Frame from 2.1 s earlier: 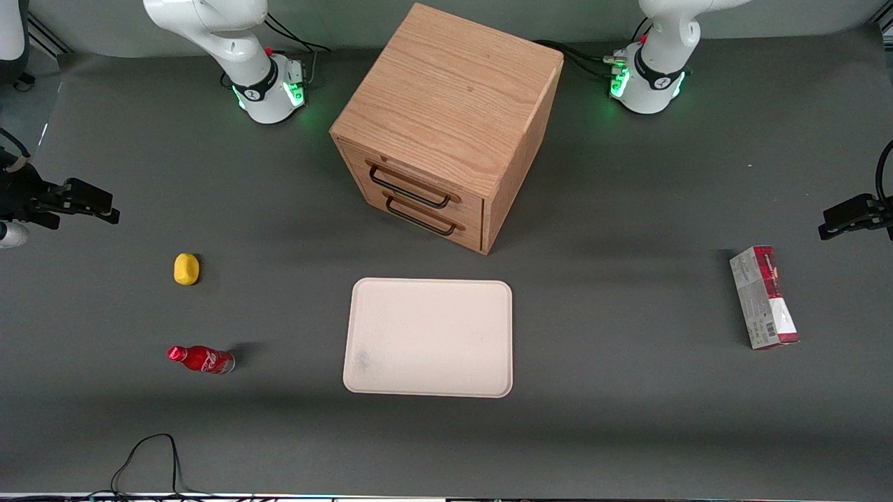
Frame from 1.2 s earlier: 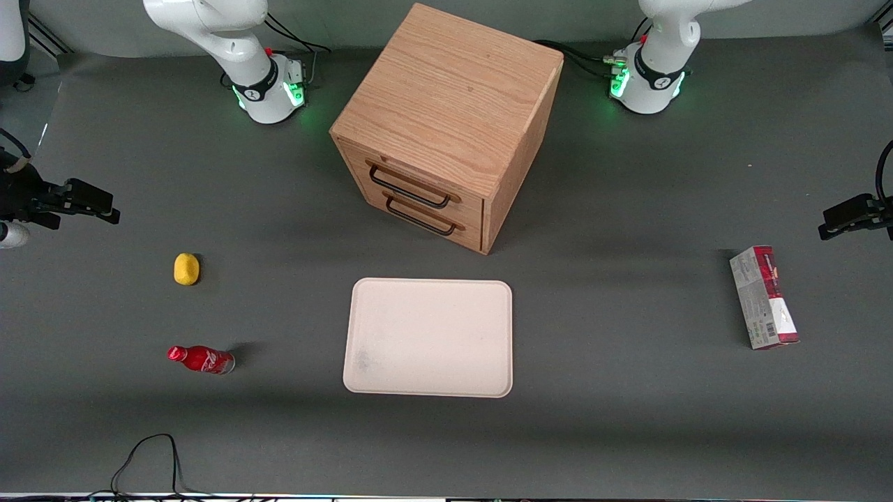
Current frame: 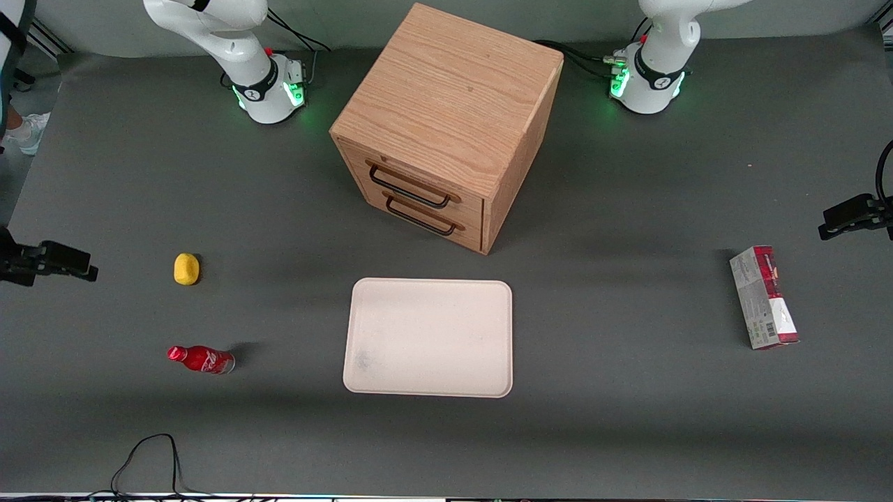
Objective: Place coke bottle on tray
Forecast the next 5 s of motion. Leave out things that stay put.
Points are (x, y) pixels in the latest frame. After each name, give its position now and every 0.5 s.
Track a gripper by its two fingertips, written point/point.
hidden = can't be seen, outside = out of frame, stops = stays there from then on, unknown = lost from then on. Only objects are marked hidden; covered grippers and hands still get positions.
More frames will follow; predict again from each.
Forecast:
red coke bottle: (205, 360) (205, 360) (205, 360) (205, 360) (205, 360) (201, 356) (193, 349) (181, 338) (125, 289) (162, 285) (257, 288)
gripper: (37, 279)/(94, 274) (48, 307)/(105, 302) (97, 337)/(147, 332) (137, 357)/(182, 352) (159, 360)/(201, 355) (165, 359)/(205, 355) (179, 358)/(193, 356) (151, 337)/(167, 334) (79, 273)/(98, 269) (115, 275)/(135, 269) (233, 282)/(252, 274)

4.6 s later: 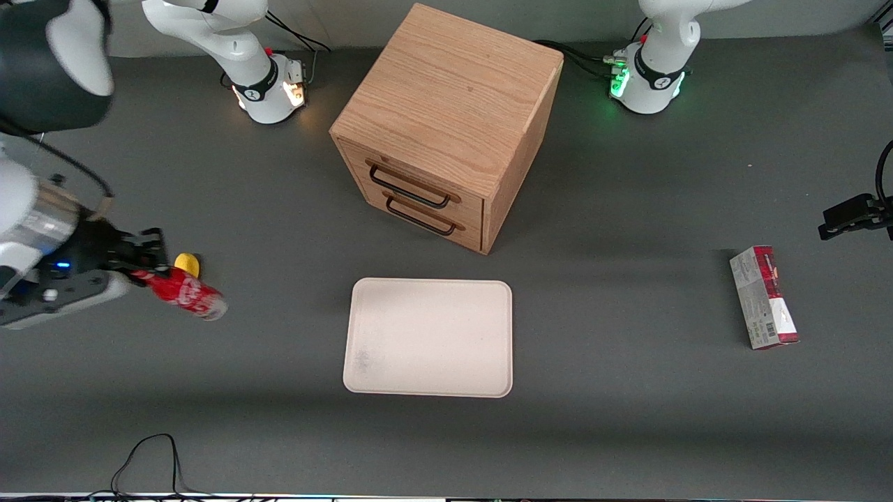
red coke bottle: (183, 290) (282, 288) (318, 307) (351, 327) (363, 345) stops
gripper: (150, 281)/(170, 274) (256, 278)/(274, 269) (305, 288)/(322, 279) (334, 325)/(349, 317) (348, 344)/(361, 337) (348, 346)/(362, 339) (345, 348)/(364, 337) (325, 349)/(366, 327) (279, 291)/(327, 270) (226, 236)/(281, 215) (105, 228)/(164, 220)

